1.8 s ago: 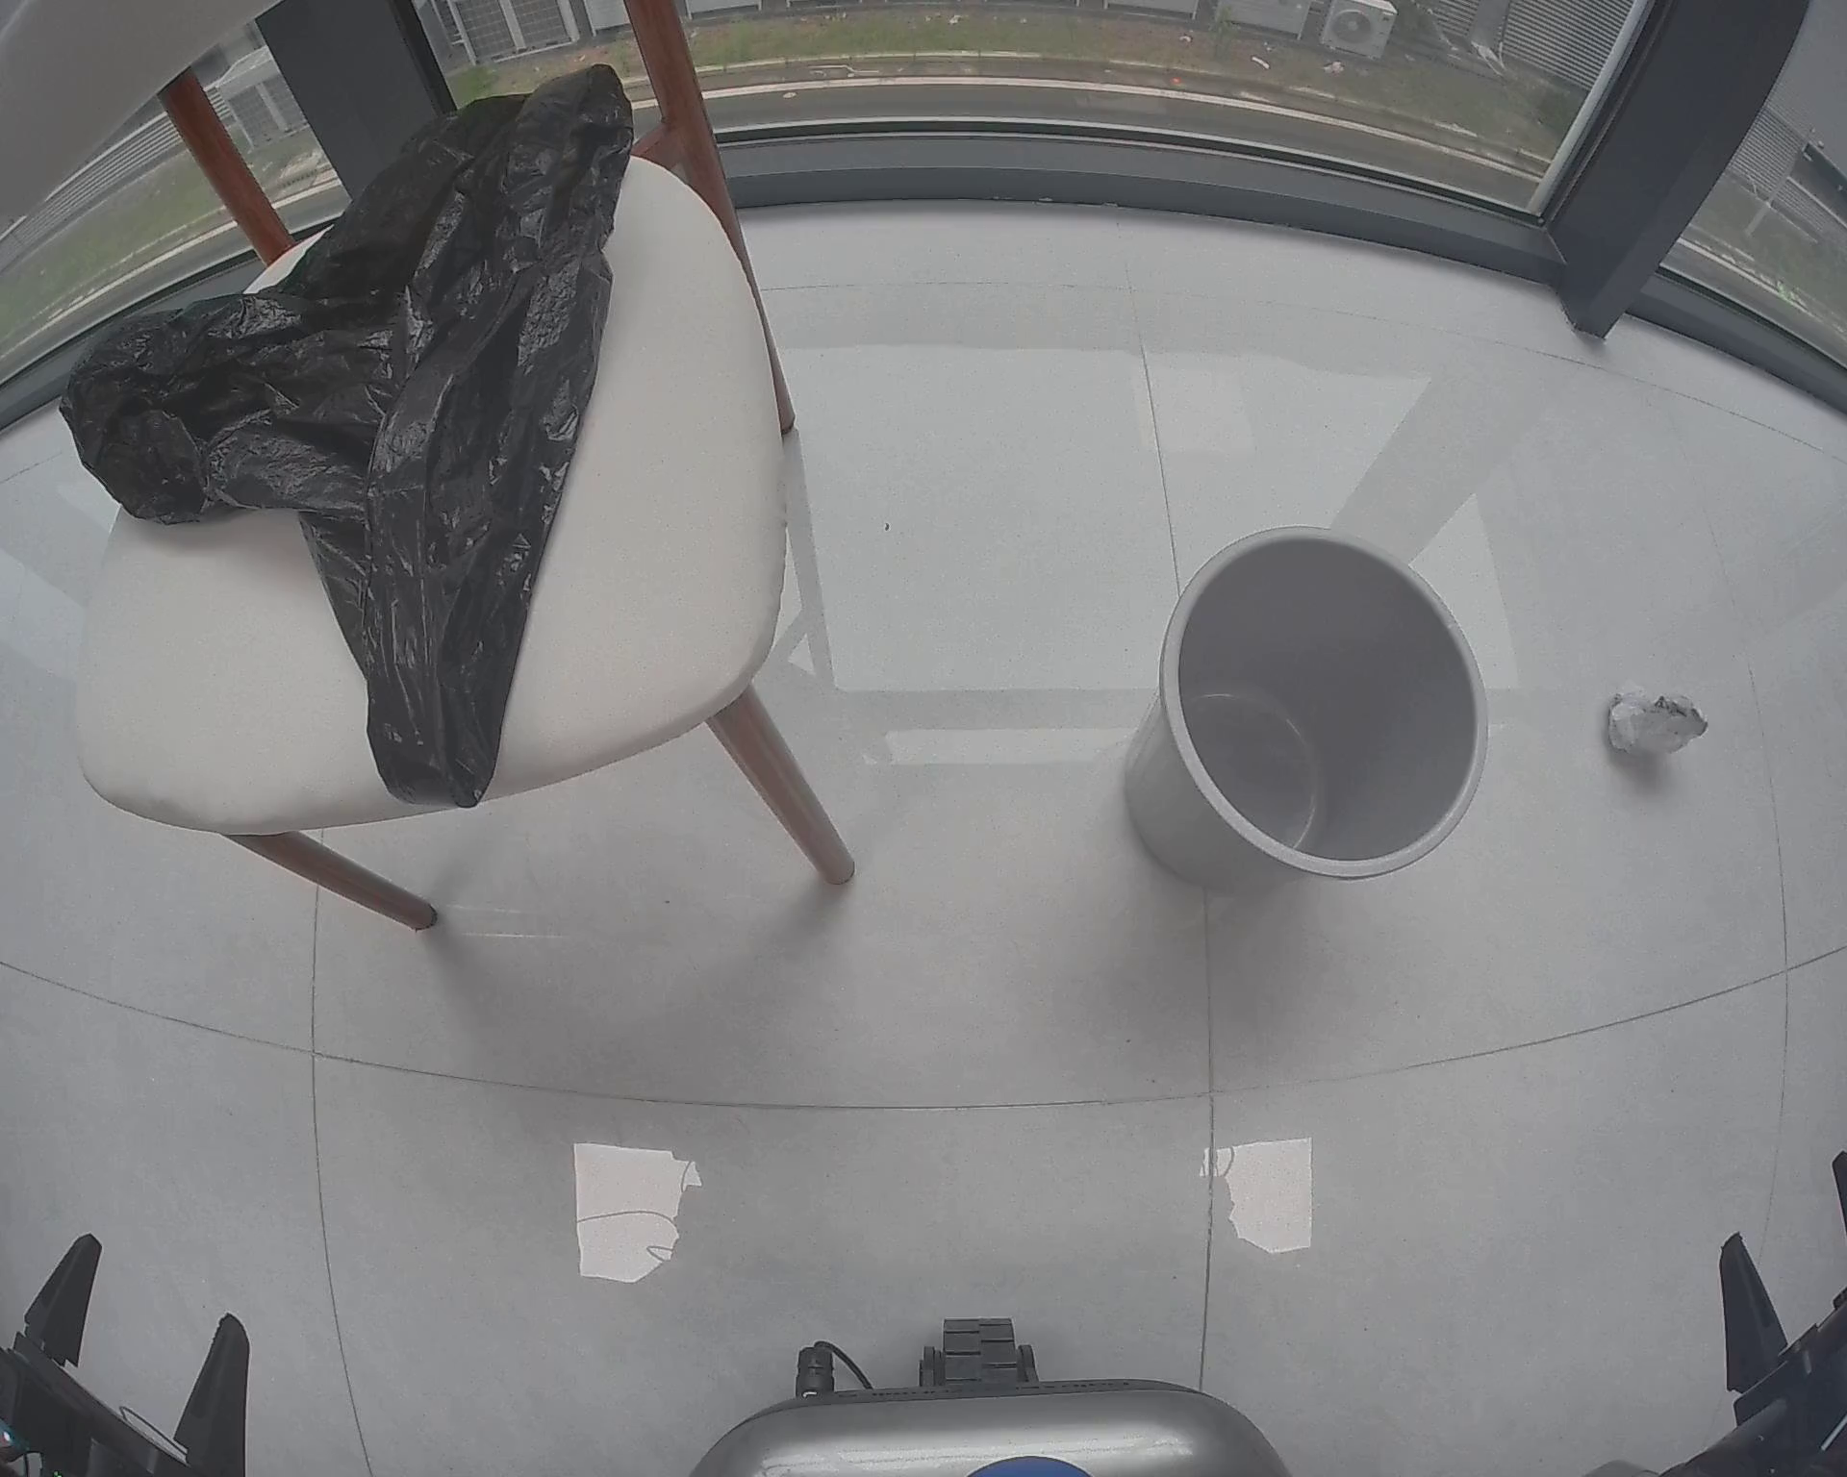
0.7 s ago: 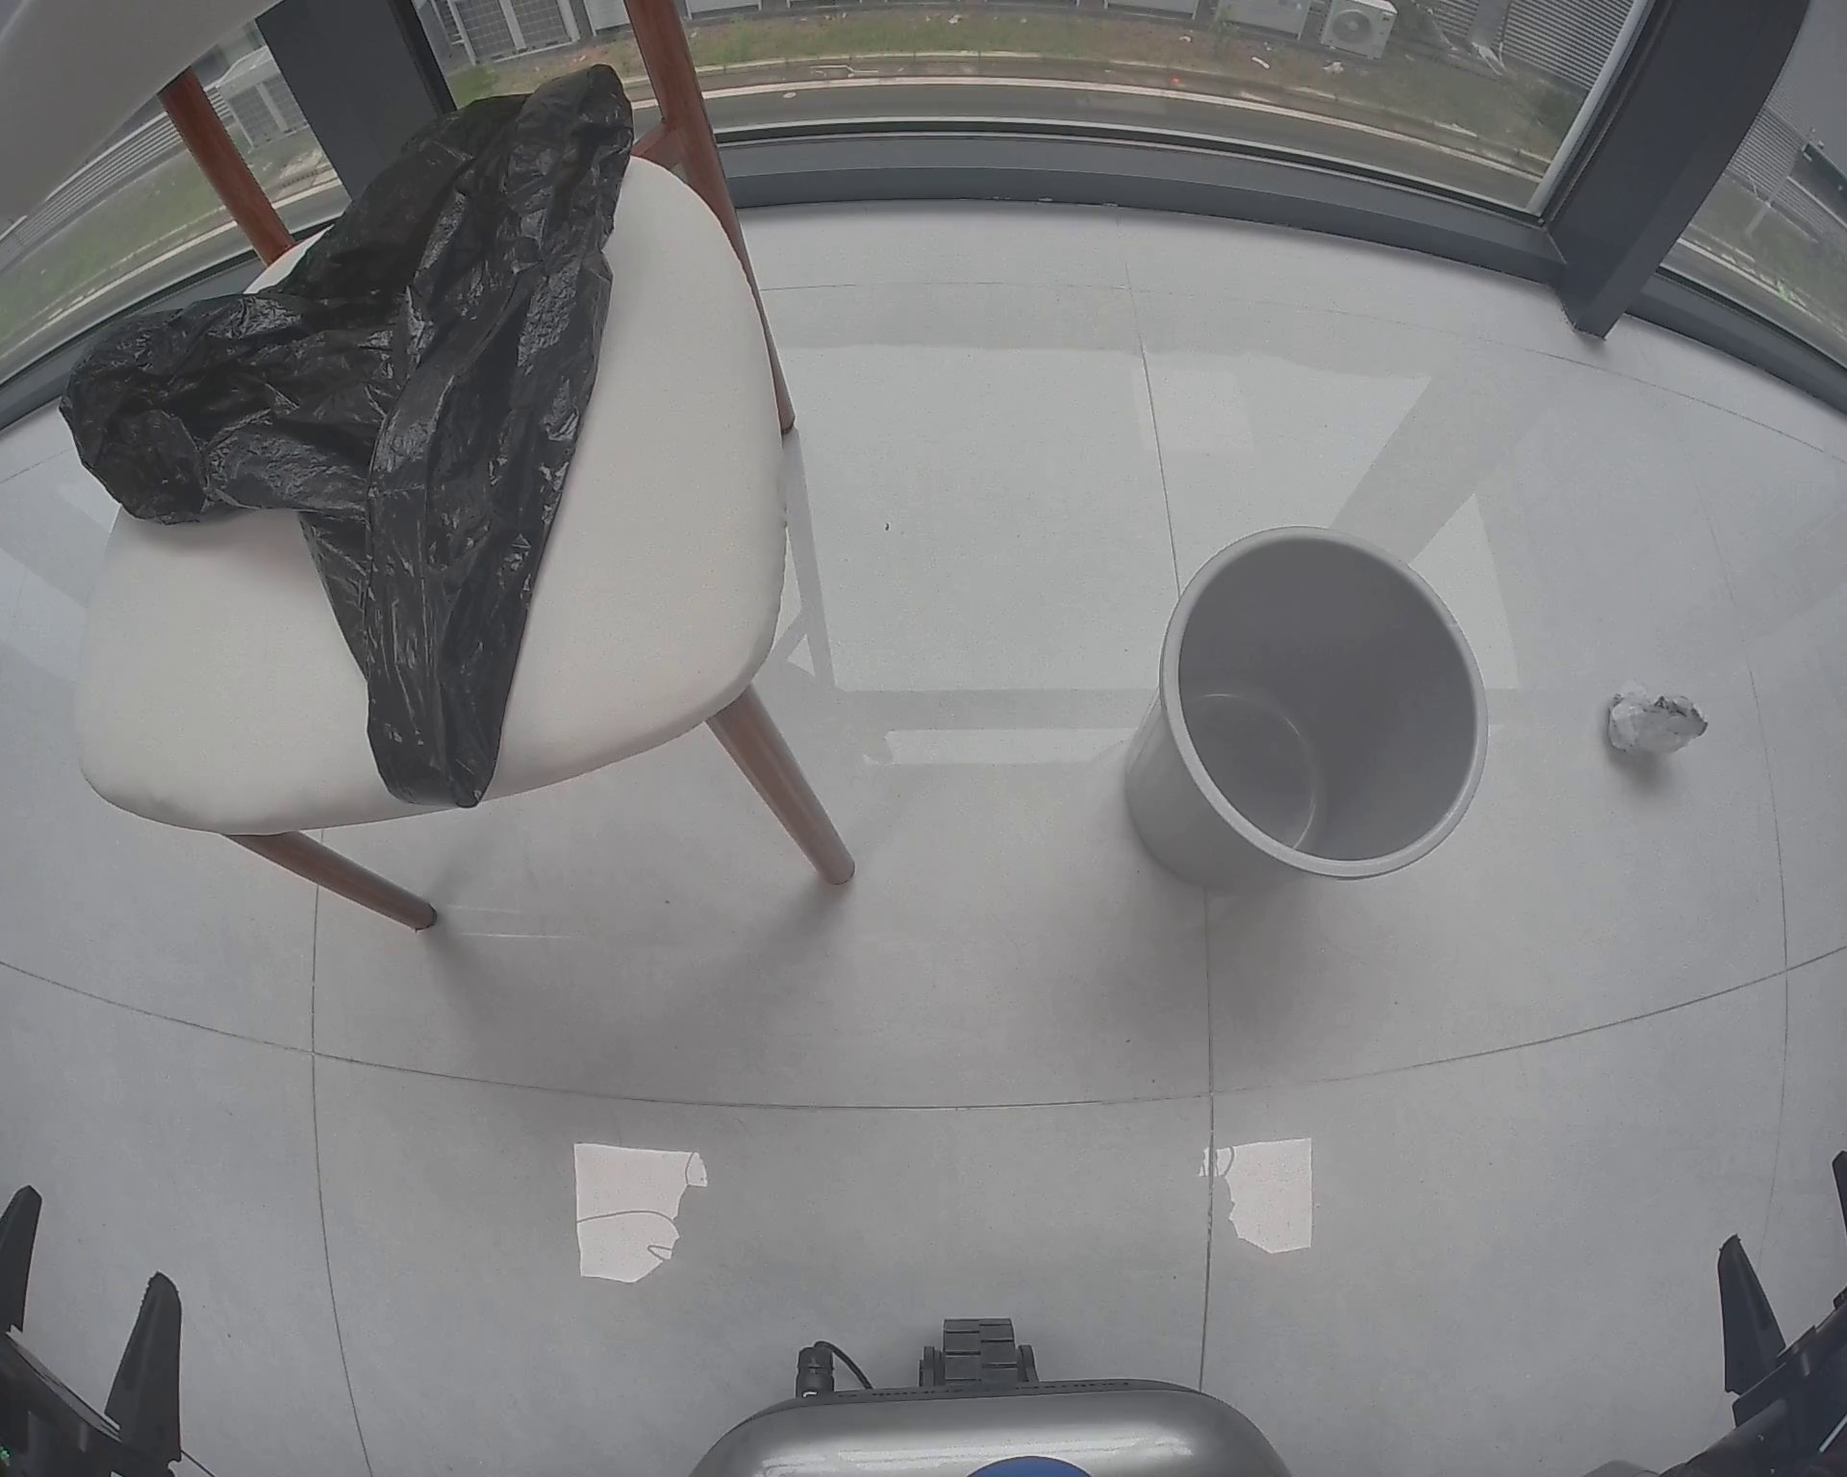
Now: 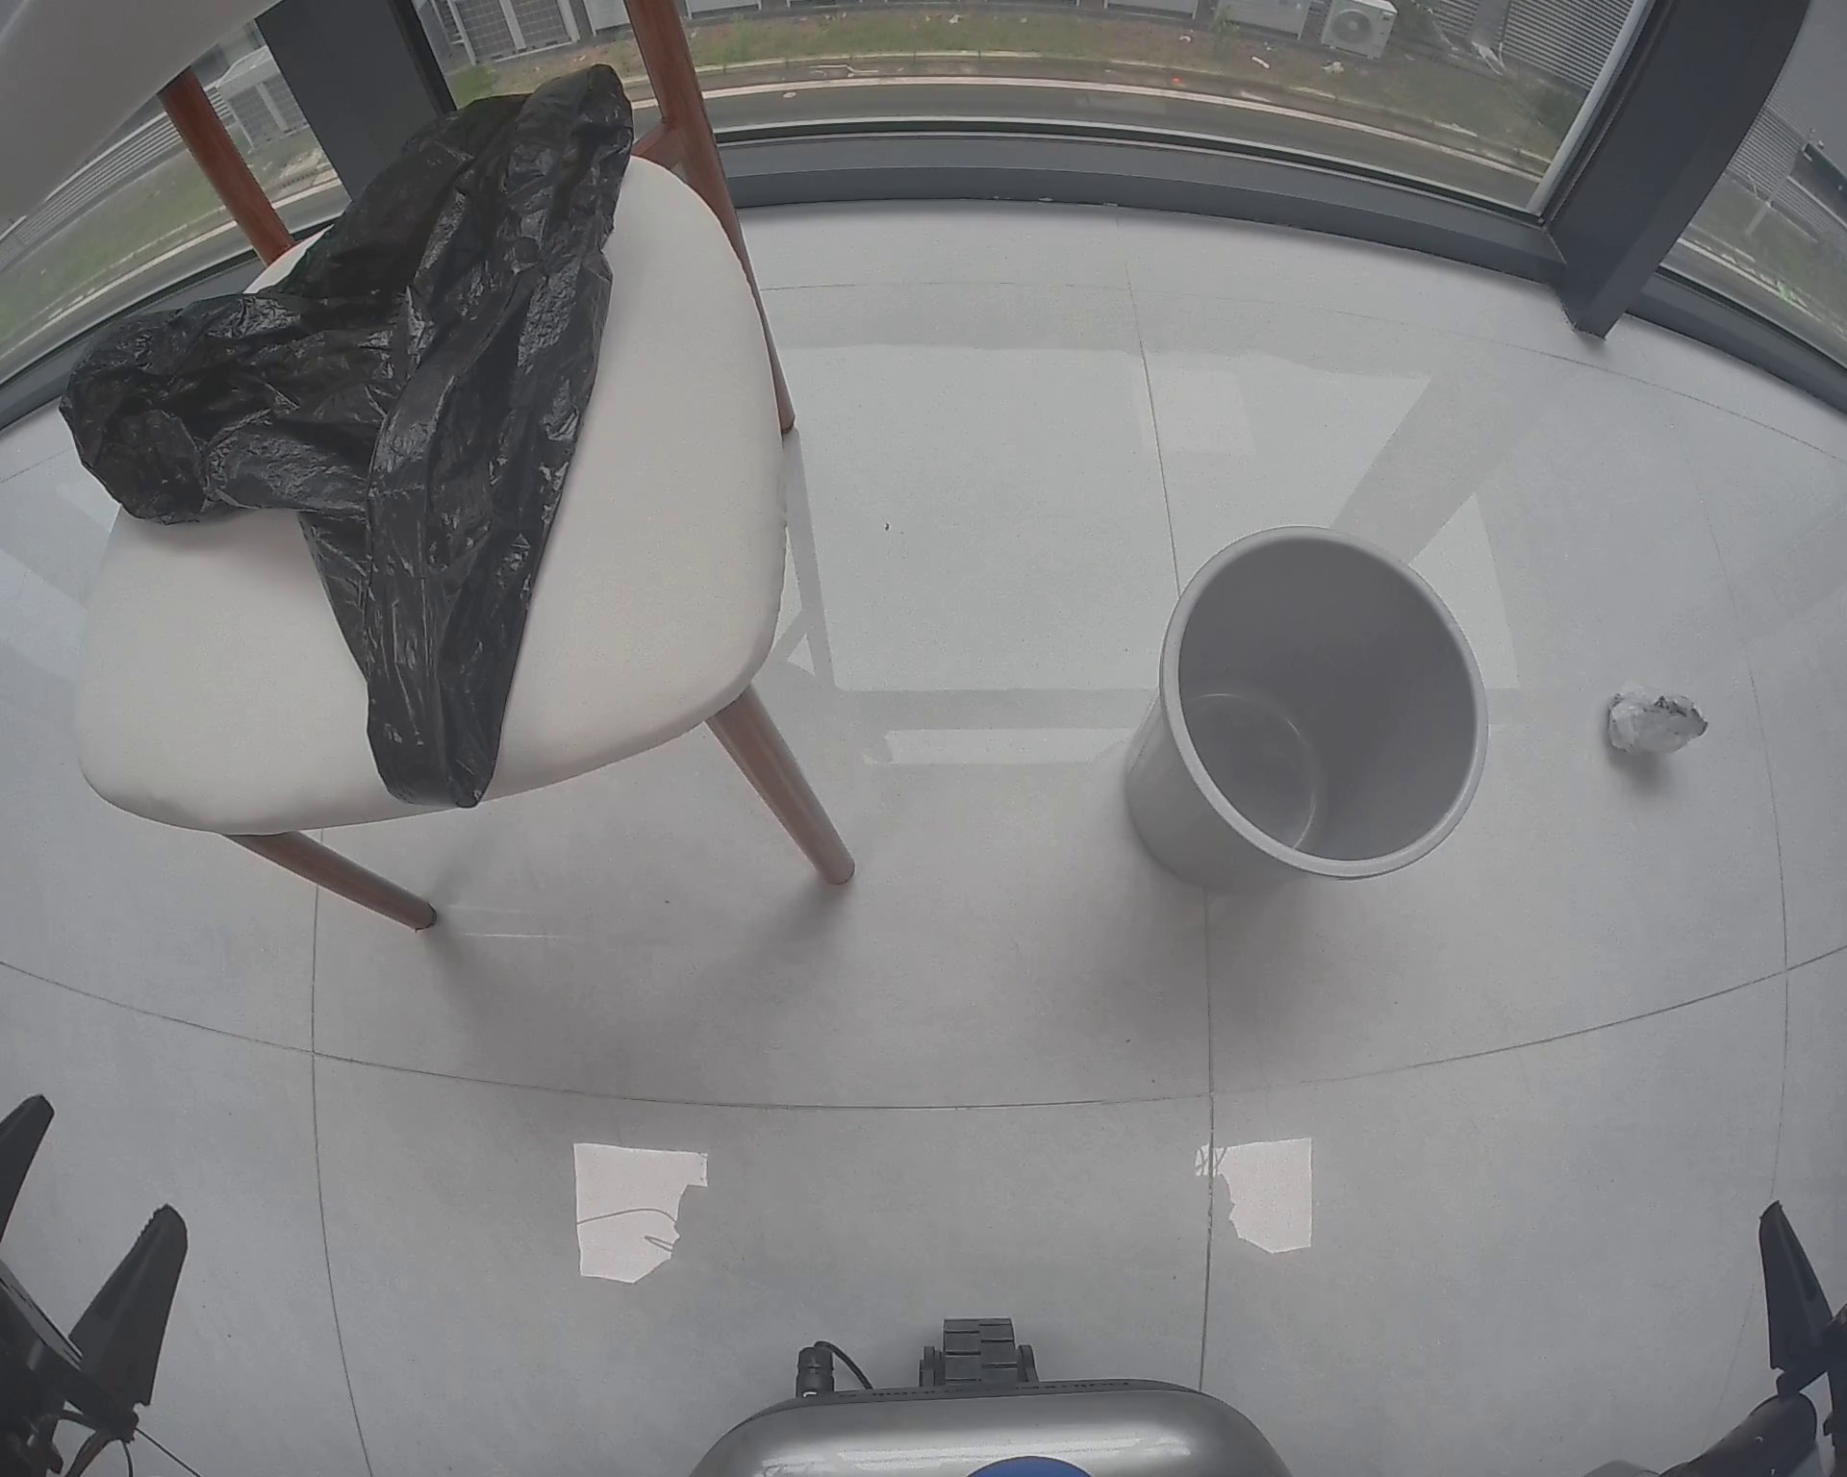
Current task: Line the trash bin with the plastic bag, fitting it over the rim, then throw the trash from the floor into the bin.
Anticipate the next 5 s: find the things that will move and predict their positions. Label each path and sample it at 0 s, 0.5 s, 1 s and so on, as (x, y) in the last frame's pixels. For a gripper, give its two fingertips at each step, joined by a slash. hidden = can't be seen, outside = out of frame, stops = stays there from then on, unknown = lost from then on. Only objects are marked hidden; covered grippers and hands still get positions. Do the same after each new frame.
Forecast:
robot's left gripper: (42, 1108)/(165, 1208) (61, 954)/(180, 1033) (103, 844)/(223, 896) (152, 737)/(275, 777) (189, 621)/(316, 635) (250, 503)/(385, 501) (307, 412)/(451, 413) (376, 325)/(536, 311) (405, 377)/(567, 370) (432, 381)/(554, 377) (481, 368)/(488, 368)
robot's right gripper: (1773, 1211)/outside (1773, 1174)/outside (1752, 1156)/(1845, 1069) (1750, 1106)/(1841, 1024) (1745, 1062)/(1835, 987) (1759, 976)/(1845, 912) (1763, 912)/(1845, 857) (1756, 920)/(1840, 864) stops

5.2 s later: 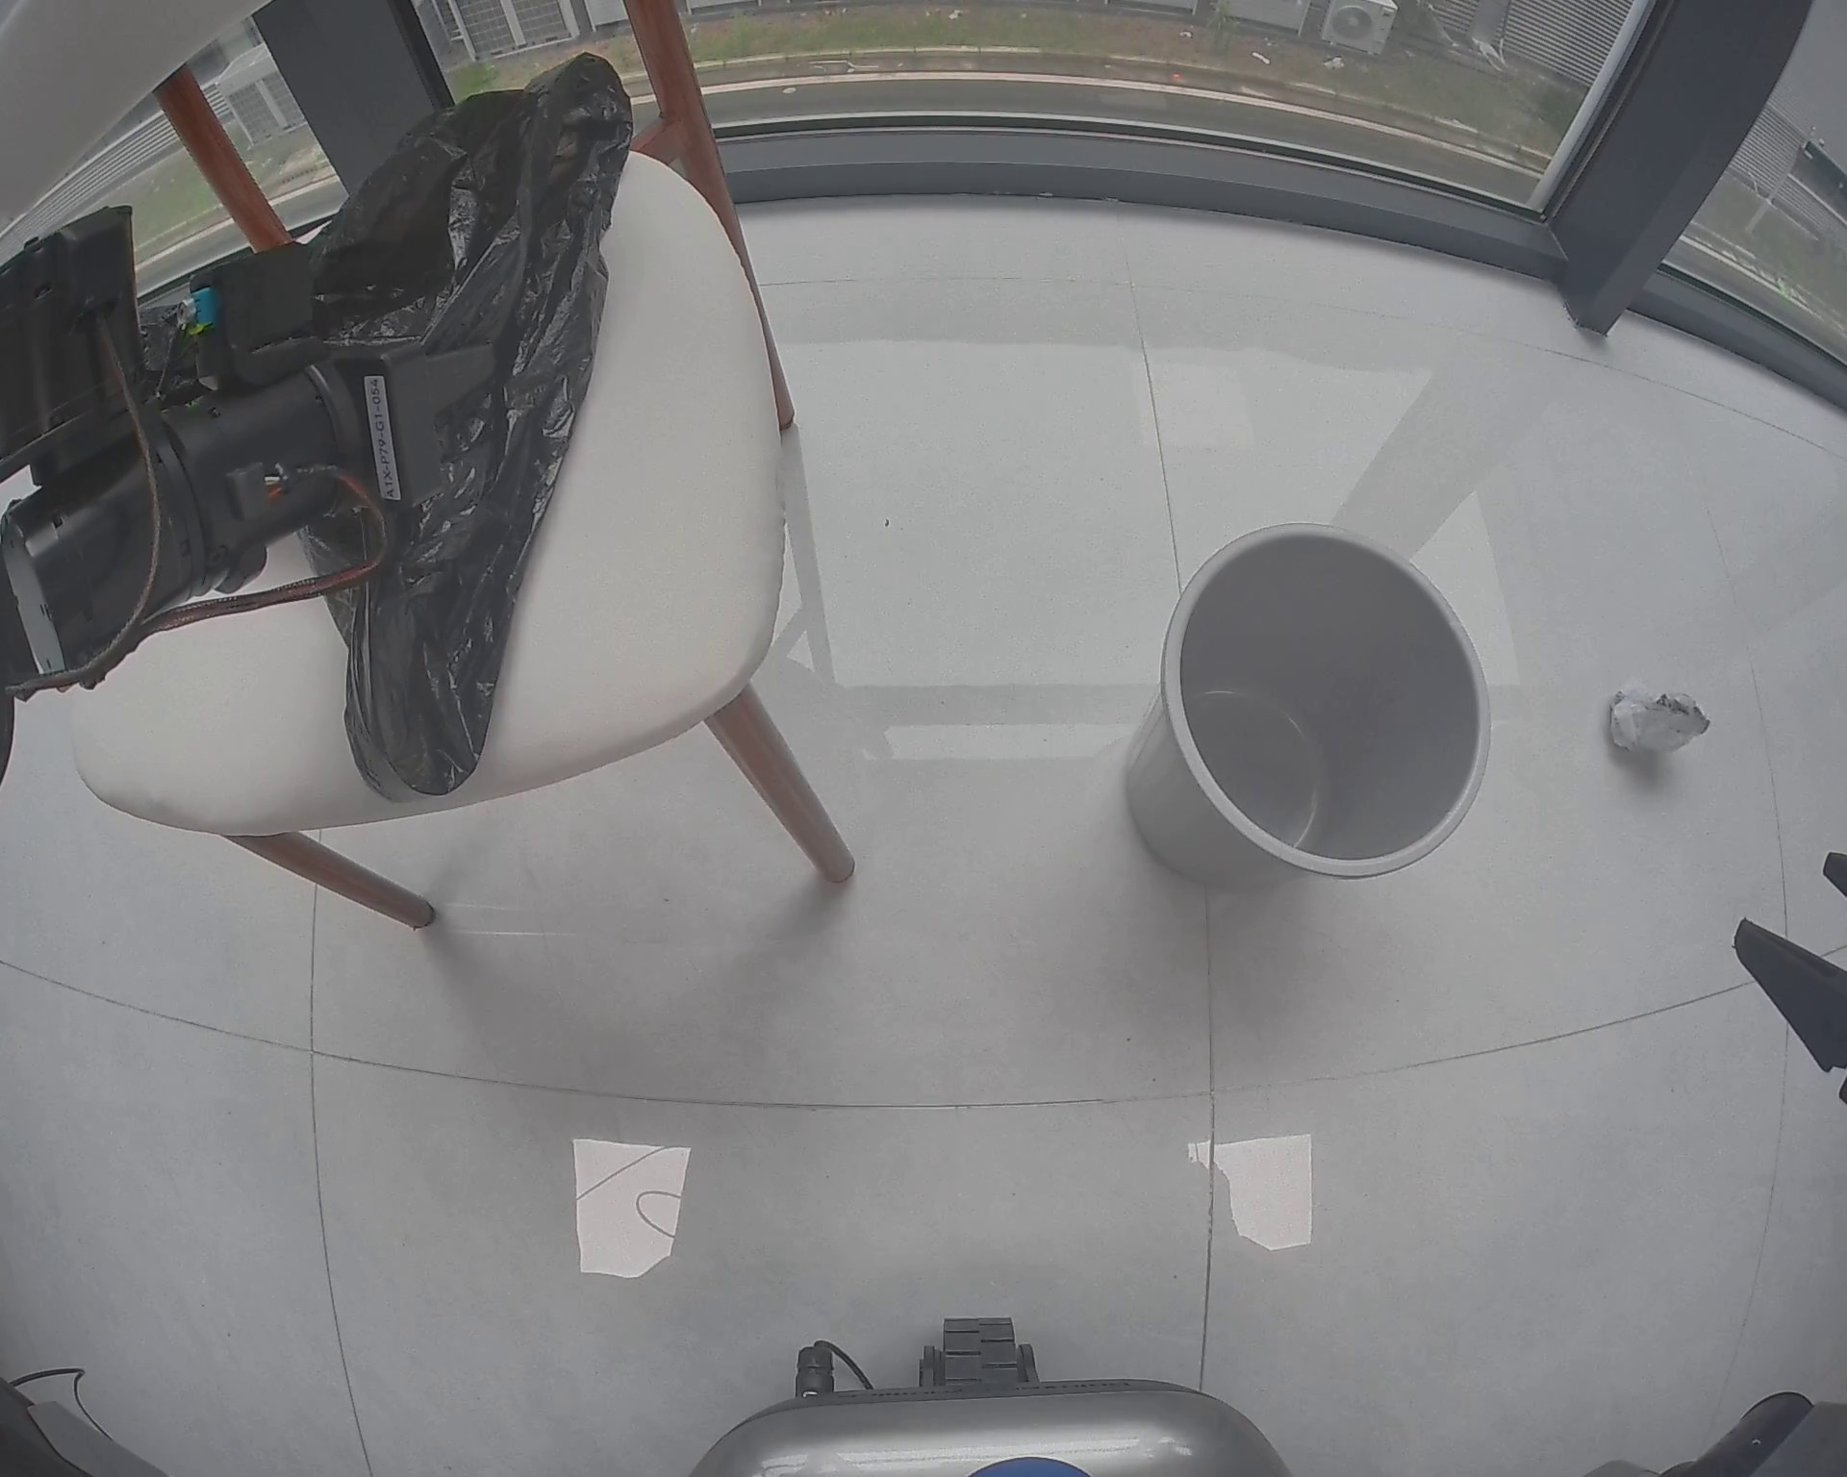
black plastic bag: (395, 398) (389, 398) (382, 404) (361, 416) (361, 449) (377, 494) (392, 539) (423, 534) (453, 528) (514, 520) (574, 513)
robot's left gripper: (471, 356)/(479, 355) (451, 325)/(458, 325) (446, 352)/(454, 351) (443, 347)/(451, 346) (442, 345)/(450, 343) (442, 341)/(450, 339) (442, 339)/(450, 338) (434, 289)/(442, 287) (464, 281)/(472, 279) (530, 258)/(538, 256) (607, 169)/(615, 164)
robot's right gripper: (1748, 933)/(1831, 872) (1717, 935)/(1799, 865) (1707, 951)/(1791, 879) stops

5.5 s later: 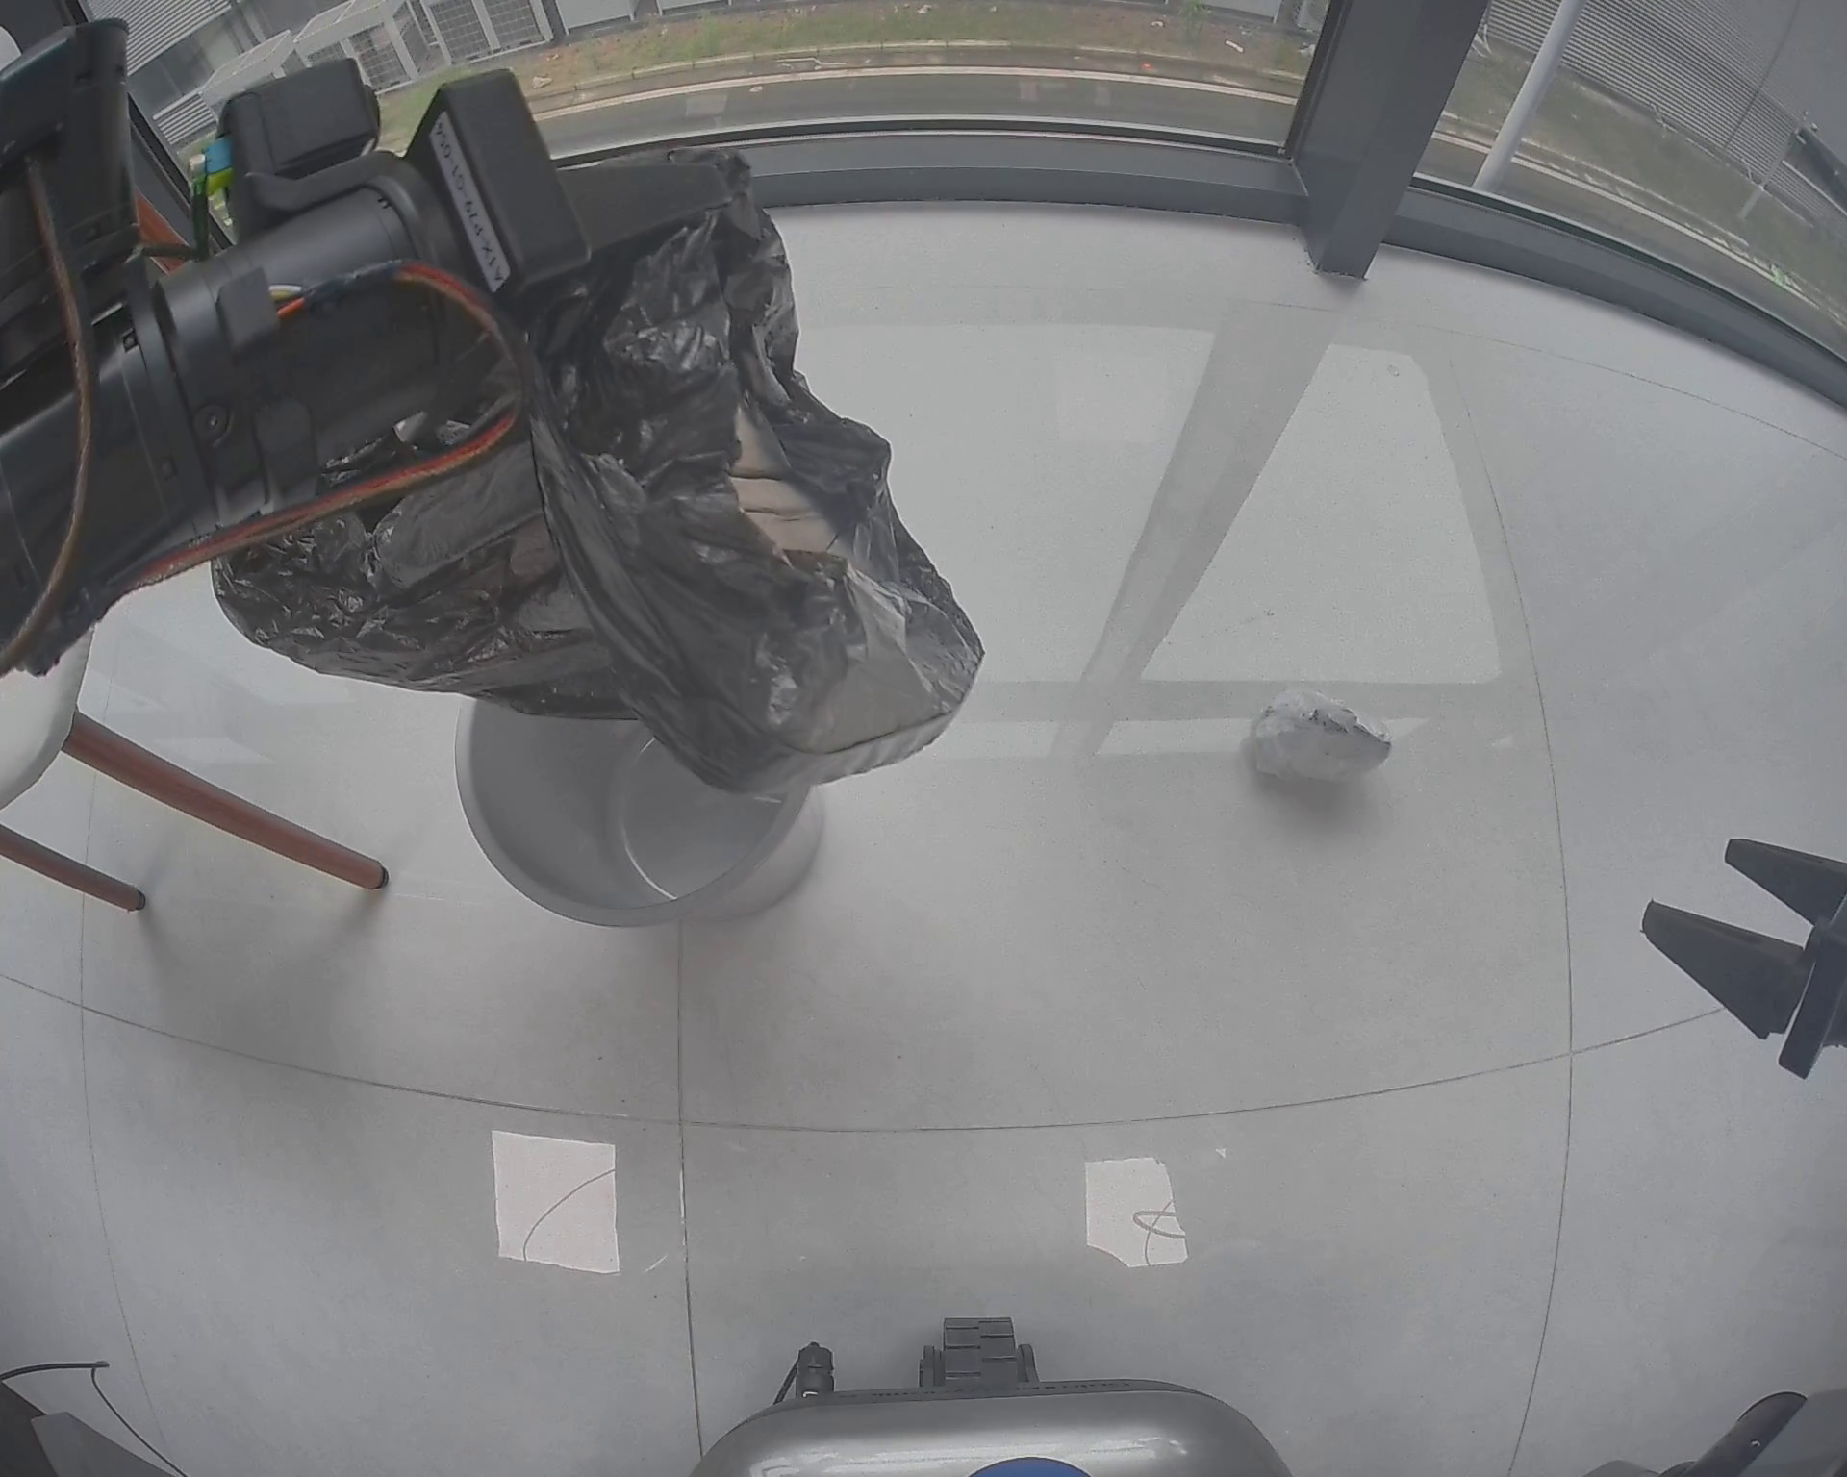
black plastic bag: (635, 505) (710, 541) (785, 577) (796, 617) (805, 627) (802, 622) (809, 619) (838, 611) (860, 614) (889, 629) (909, 676)
robot's left gripper: (698, 192)/(706, 185) (836, 235)/(846, 227) (881, 249)/(888, 238) (880, 270)/(885, 257) (890, 314)/(894, 302) (887, 247)/(891, 234) (907, 280)/(912, 268) (918, 261)/(923, 248) (963, 259)/(969, 246) (1061, 252)/(1067, 236) (1081, 299)/(1088, 284)
robot's right gripper: (1655, 919)/(1732, 859) (1580, 915)/(1638, 891) (1494, 779)/(1551, 794) (1468, 805)/(1530, 820) (1391, 773)/(1449, 827) (1267, 722)/(1331, 781) (1219, 715)/(1285, 783) (1203, 732)/(1271, 797) (1209, 723)/(1277, 788) (1185, 680)/(1250, 743) (1145, 650)/(1205, 724)

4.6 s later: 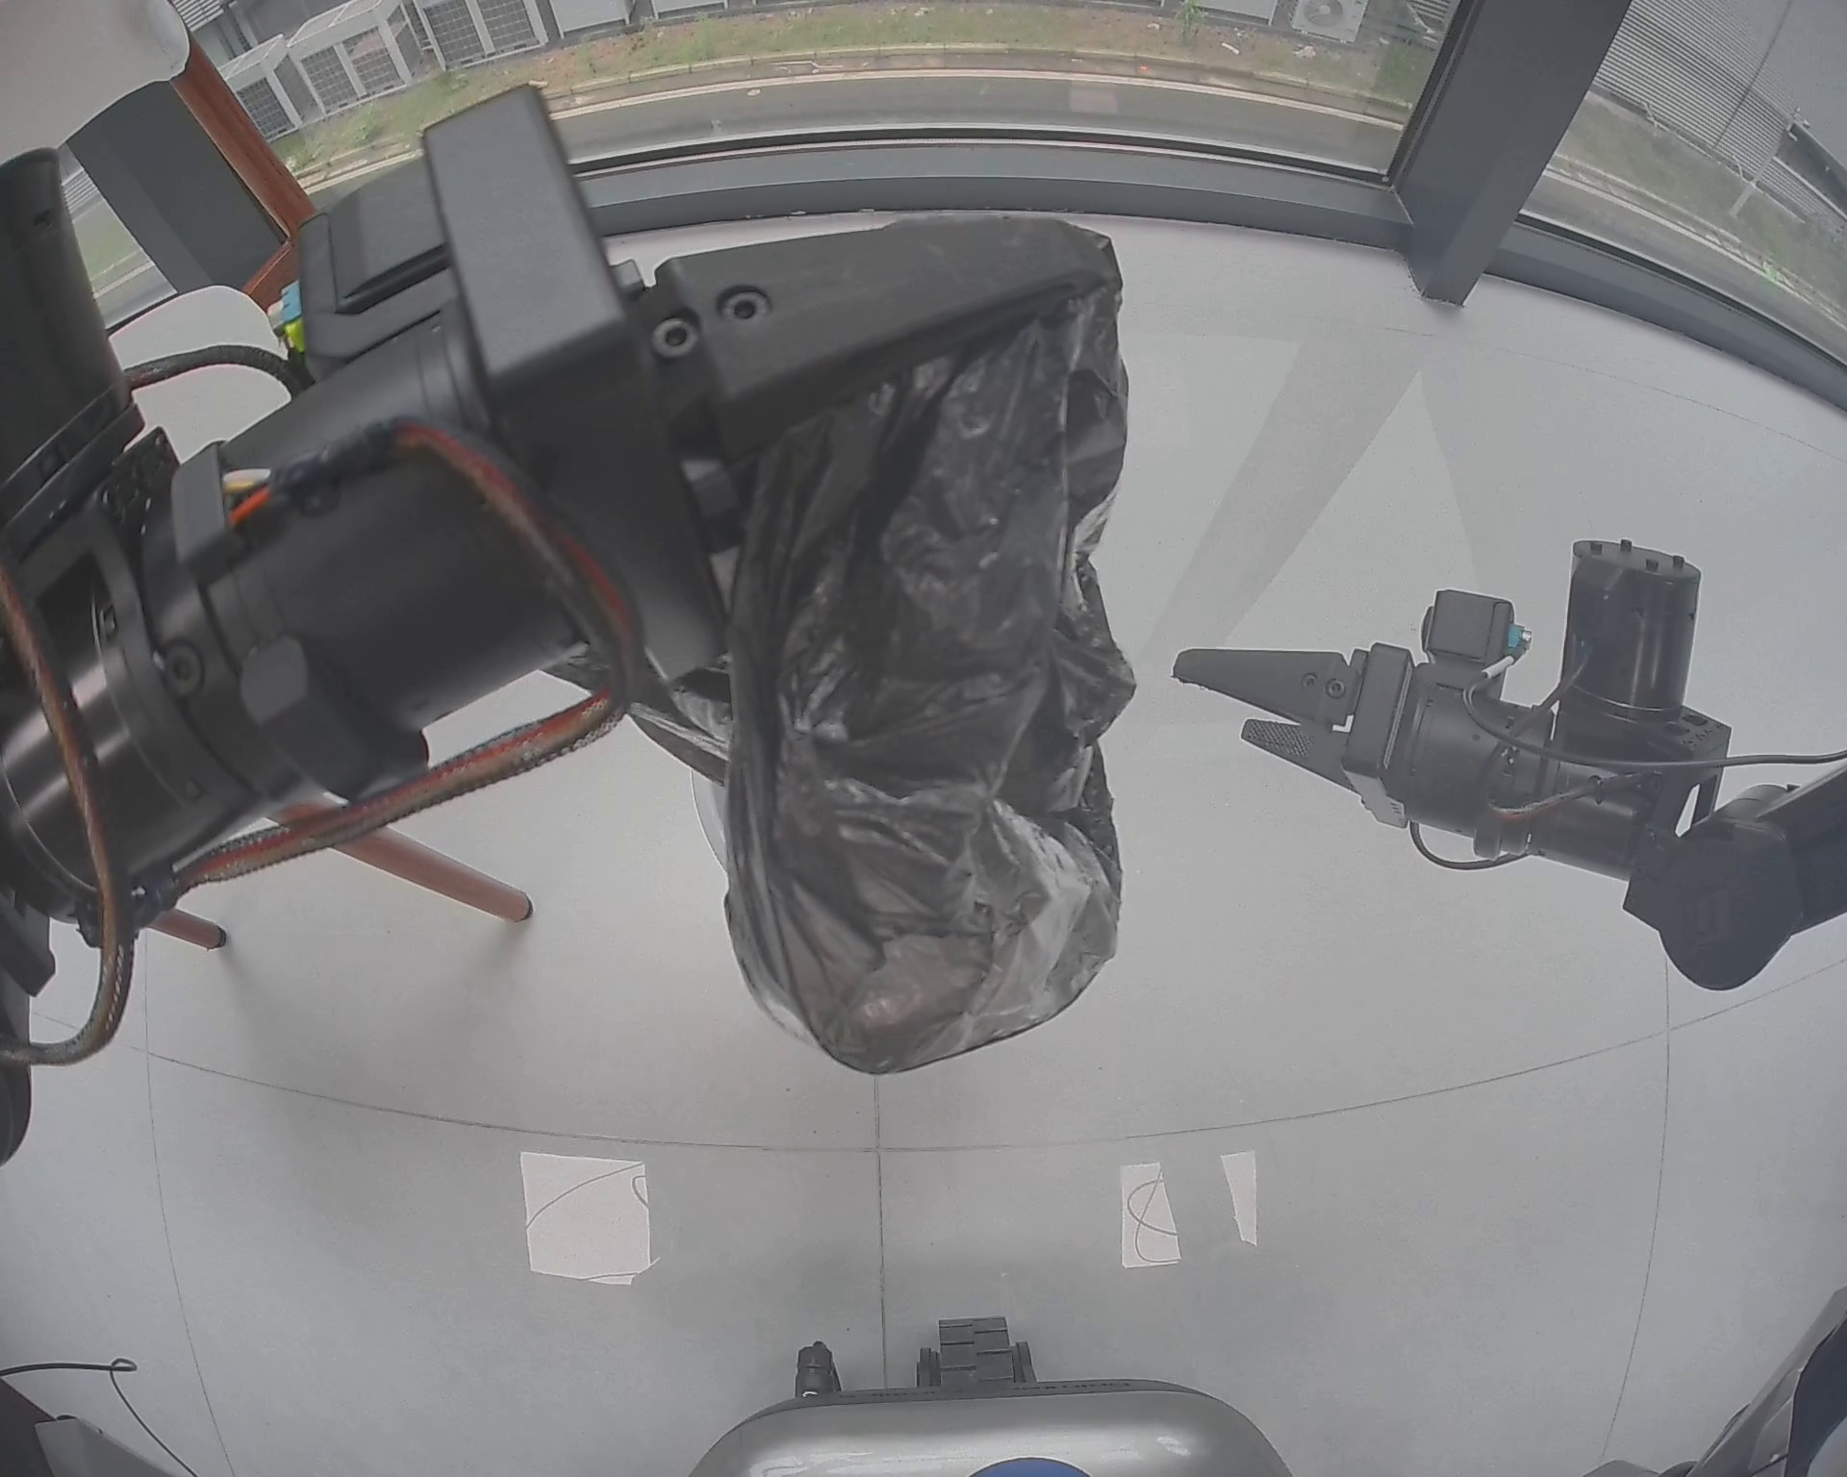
black plastic bag: (895, 632) (912, 687) (935, 701) (1007, 687) (1095, 712) (1124, 720) (1118, 760) (1083, 769) (1119, 794) (1154, 788) (1166, 808)
robot's left gripper: (1068, 251)/(1074, 236) (1085, 311)/(1092, 296) (1128, 372)/(1135, 359) (1215, 335)/(1224, 322) (1368, 366)/(1380, 351) (1404, 370)/(1416, 355) (1410, 388)/(1422, 374) (1238, 377)/(1247, 365) (1223, 429)/(1230, 417) (1207, 461)/(1214, 448) (1153, 523)/(1159, 511)
robot's right gripper: (1182, 667)/(1246, 734) (1140, 664)/(1201, 736) (1201, 783)/(1265, 802) (1111, 793)/(1177, 780) (1081, 759)/(1155, 738) (1115, 726)/(1189, 707) (1154, 739)/(1158, 738) (1196, 739)/(1199, 739) (1239, 755)/(1241, 757) (1266, 685)/(1269, 688) (1276, 679)/(1279, 683)

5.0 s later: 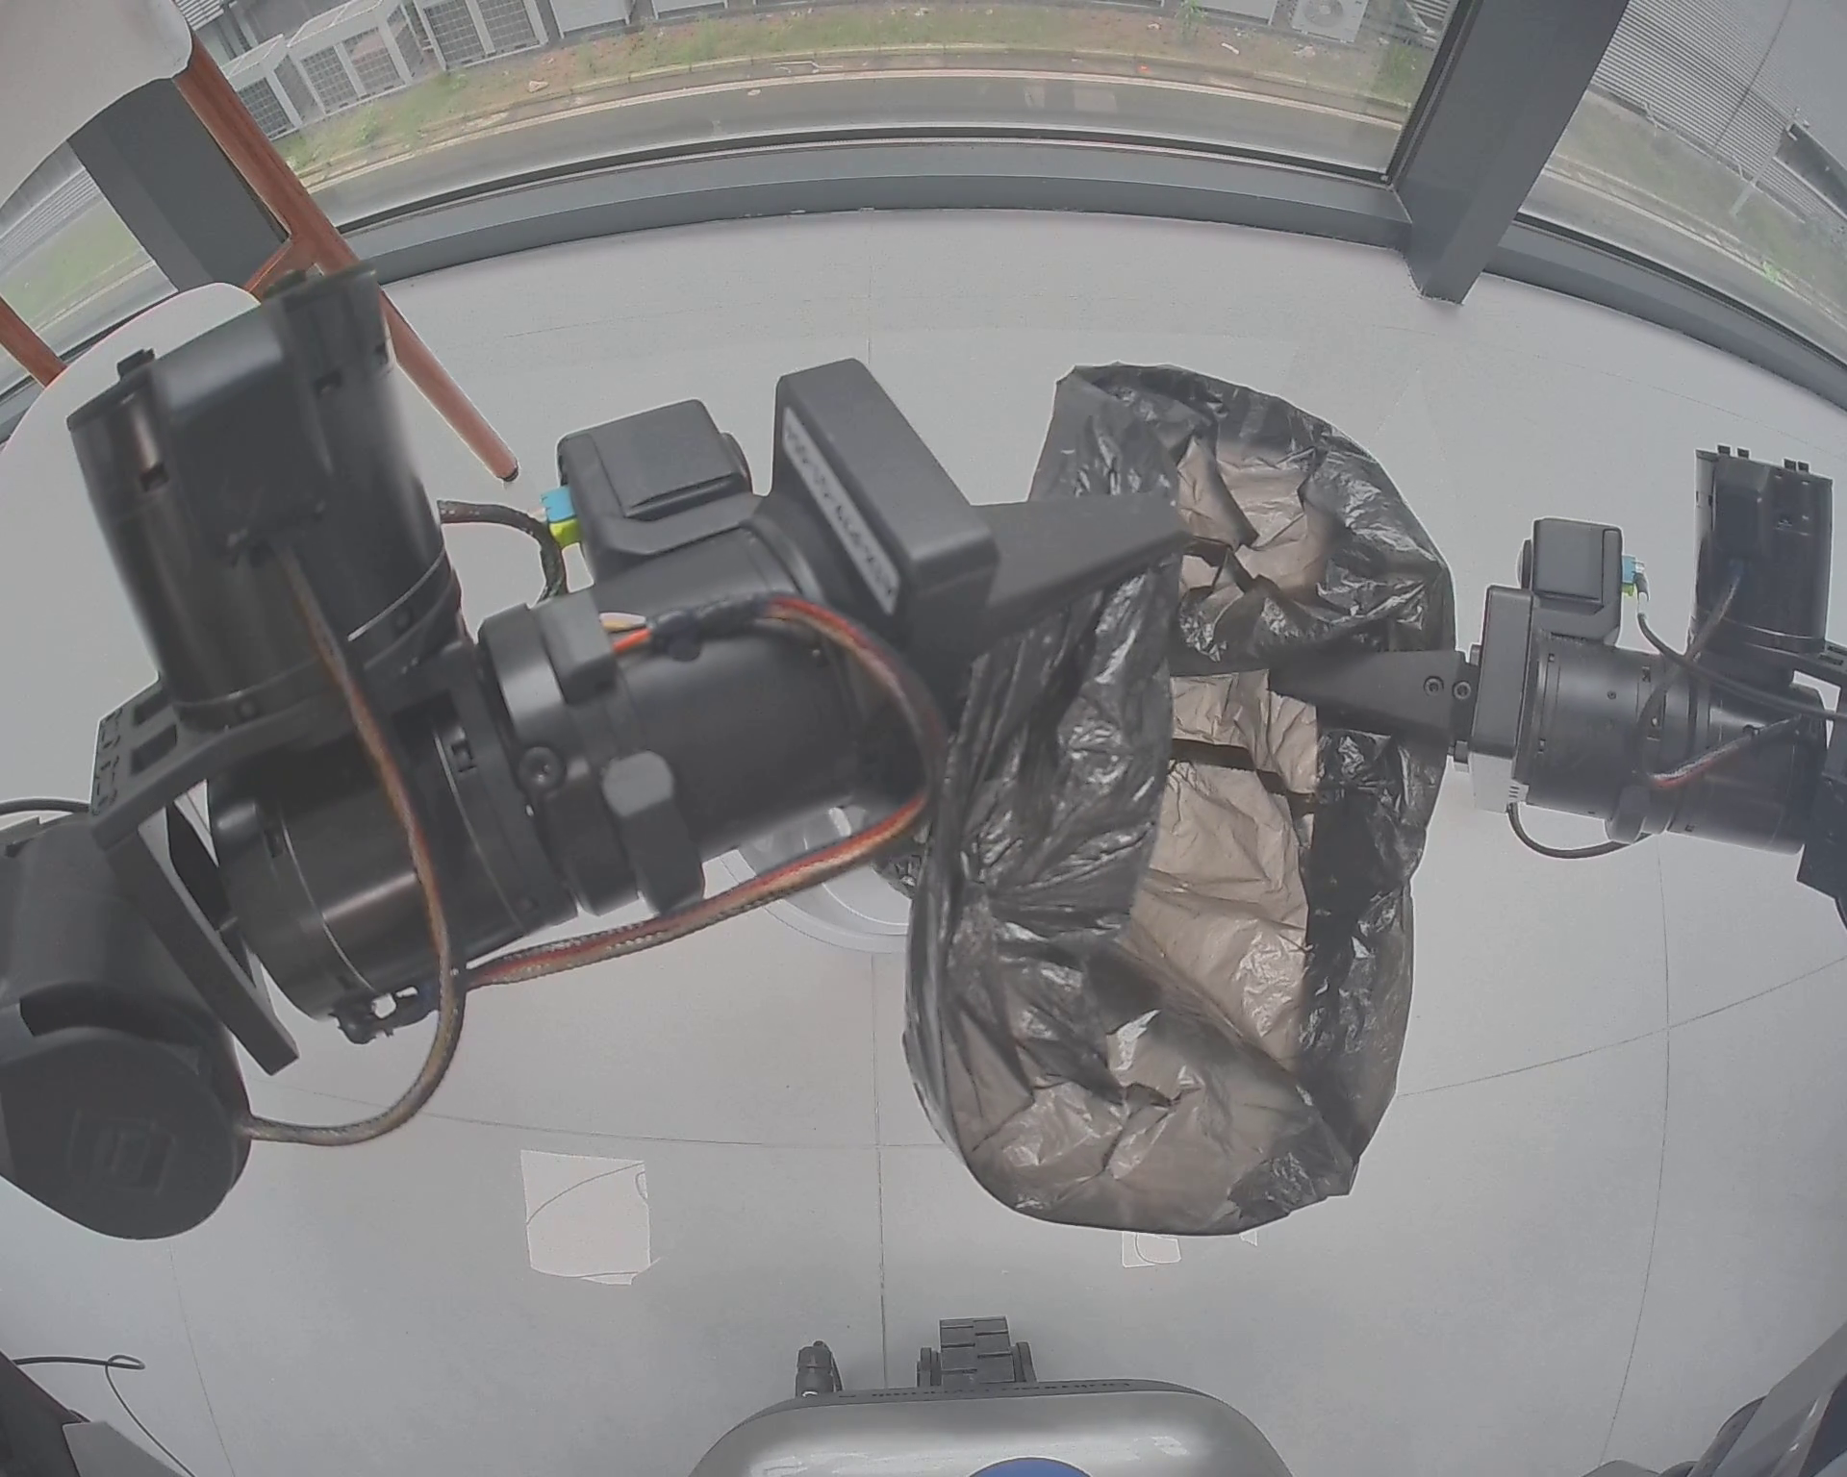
black plastic bag: (1166, 808) (1120, 848) (1035, 871) (997, 880) (981, 865) (988, 838) (979, 817) (964, 794) (938, 780) (911, 767) (899, 751)
robot's left gripper: (1153, 523)/(1159, 511) (1071, 533)/(1076, 521) (956, 606)/(961, 594) (904, 630)/(908, 618) (899, 630)/(902, 619) (915, 611)/(919, 601) (887, 602)/(890, 593) (868, 603)/(870, 595) (808, 593)/(811, 585) (770, 592)/(772, 584) (746, 586)/(748, 578)
robot's right gripper: (1276, 679)/(1279, 683) (1220, 724)/(1224, 728) (1135, 744)/(1139, 747) (1096, 761)/(1100, 764) (1078, 748)/(1082, 751) (1064, 727)/(1068, 730) (1064, 697)/(1068, 700) (1053, 688)/(1058, 691) (1052, 676)/(1057, 678) (1043, 645)/(1047, 648) (1043, 630)/(1047, 632)

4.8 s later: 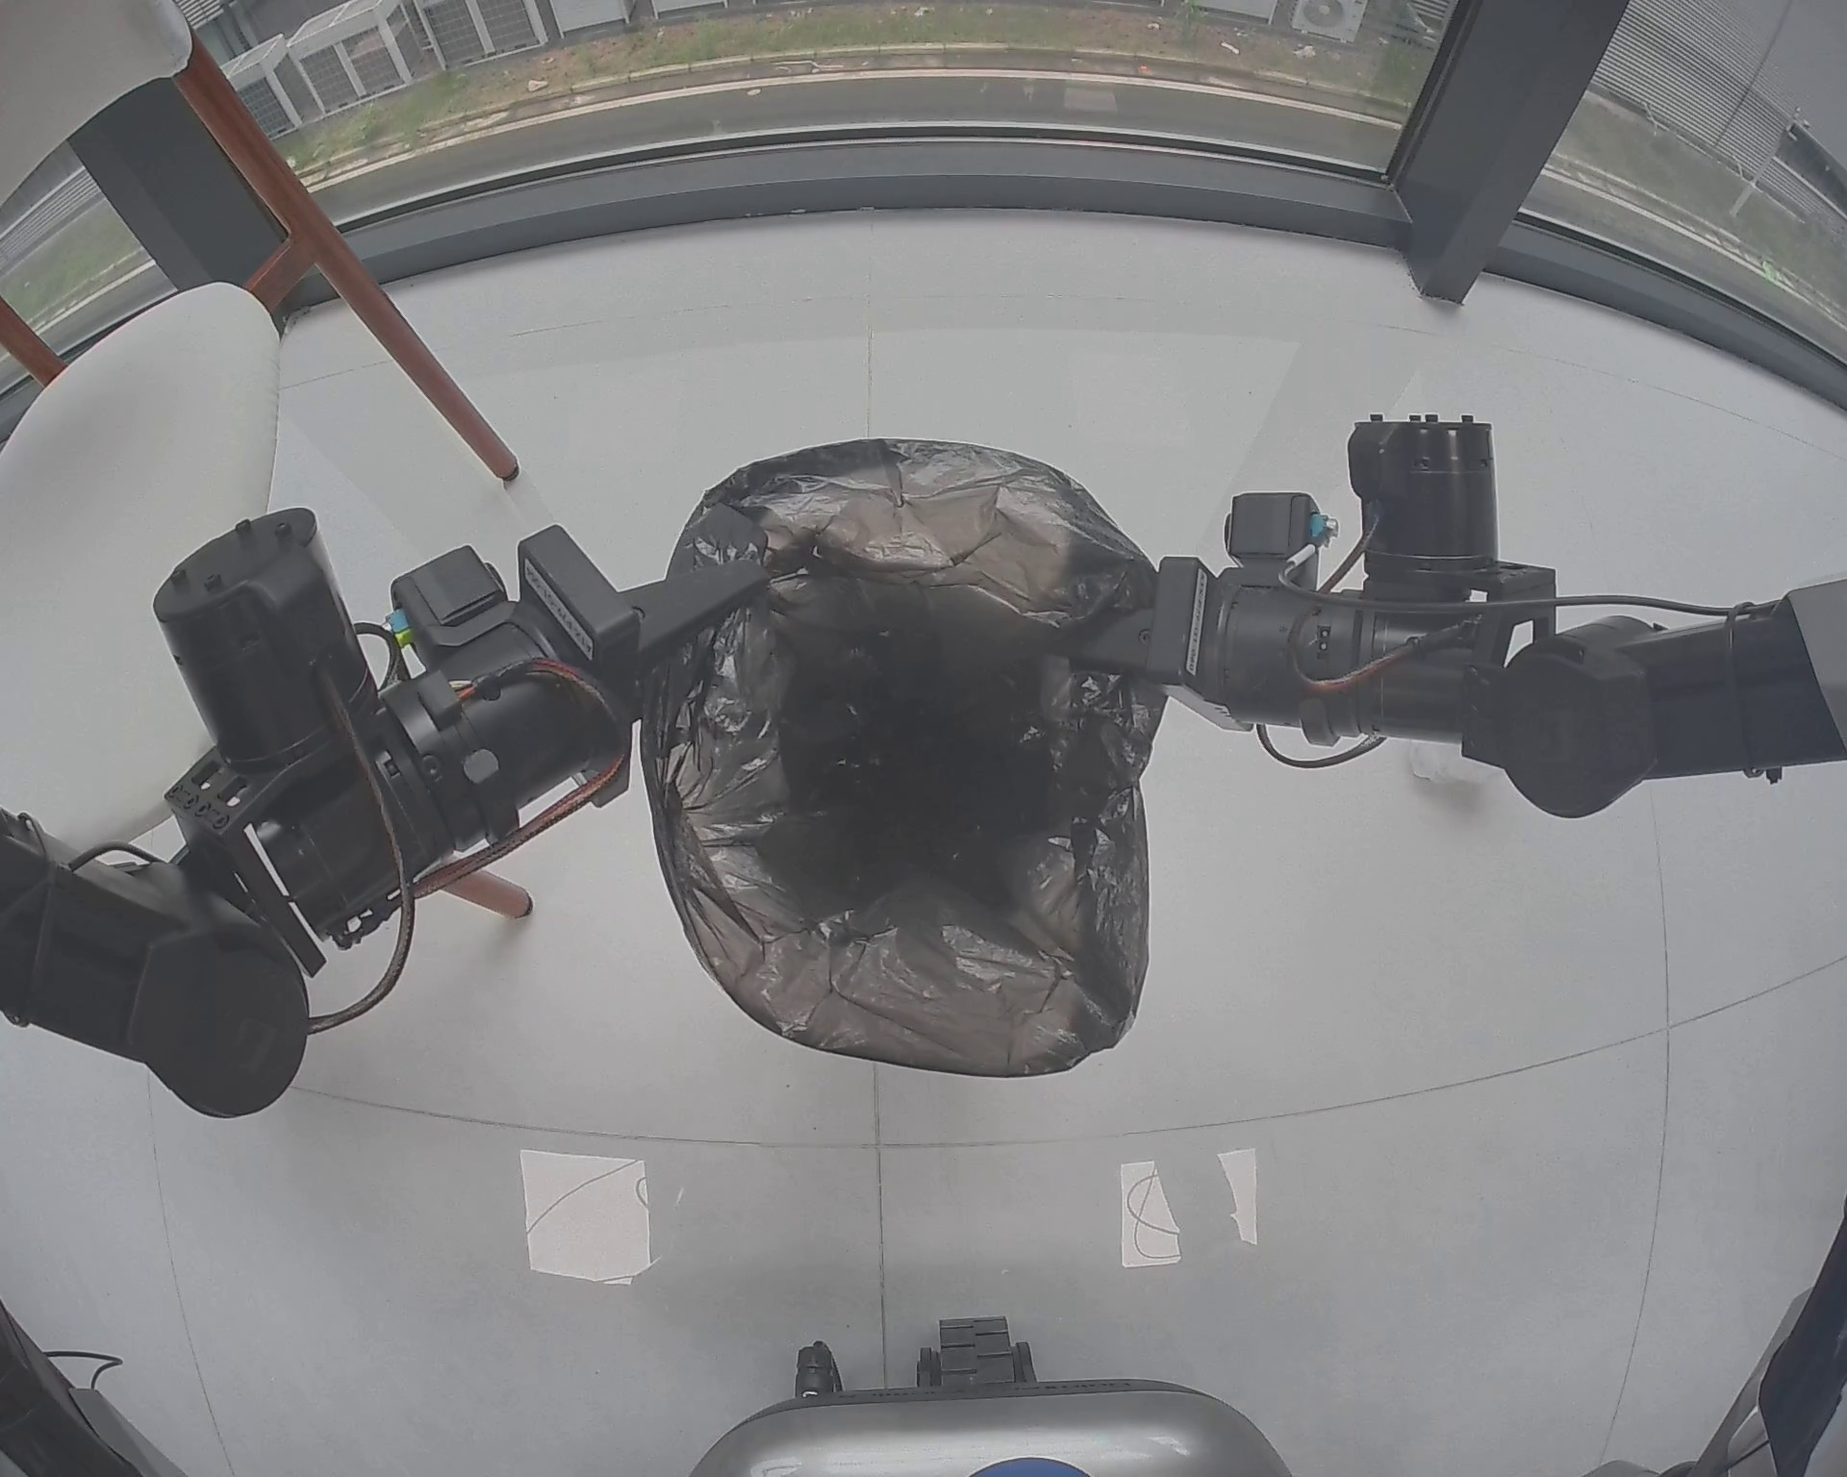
black plastic bag: (900, 756) (897, 743) (895, 736) (897, 726) (891, 694) (889, 692) (889, 699) (890, 709) (894, 729) (893, 781) (885, 880)
robot's left gripper: (747, 575)/(749, 567) (744, 585)/(746, 578) (736, 595)/(737, 589) (742, 598)/(744, 592) (717, 543)/(718, 537) (720, 541)/(721, 535) (721, 552)/(722, 546) (727, 560)/(728, 554) (733, 588)/(735, 583) (729, 638)/(730, 632) (689, 764)/(690, 758)
robot's right gripper: (1039, 641)/(1044, 643) (1045, 626)/(1050, 629) (1036, 622)/(1040, 625) (1036, 621)/(1040, 623) (1042, 589)/(1047, 591) (1038, 602)/(1042, 604) (1039, 607)/(1043, 609) (1042, 610)/(1046, 612) (1045, 615)/(1050, 617) (1058, 636)/(1062, 638) (1085, 747)/(1090, 749)

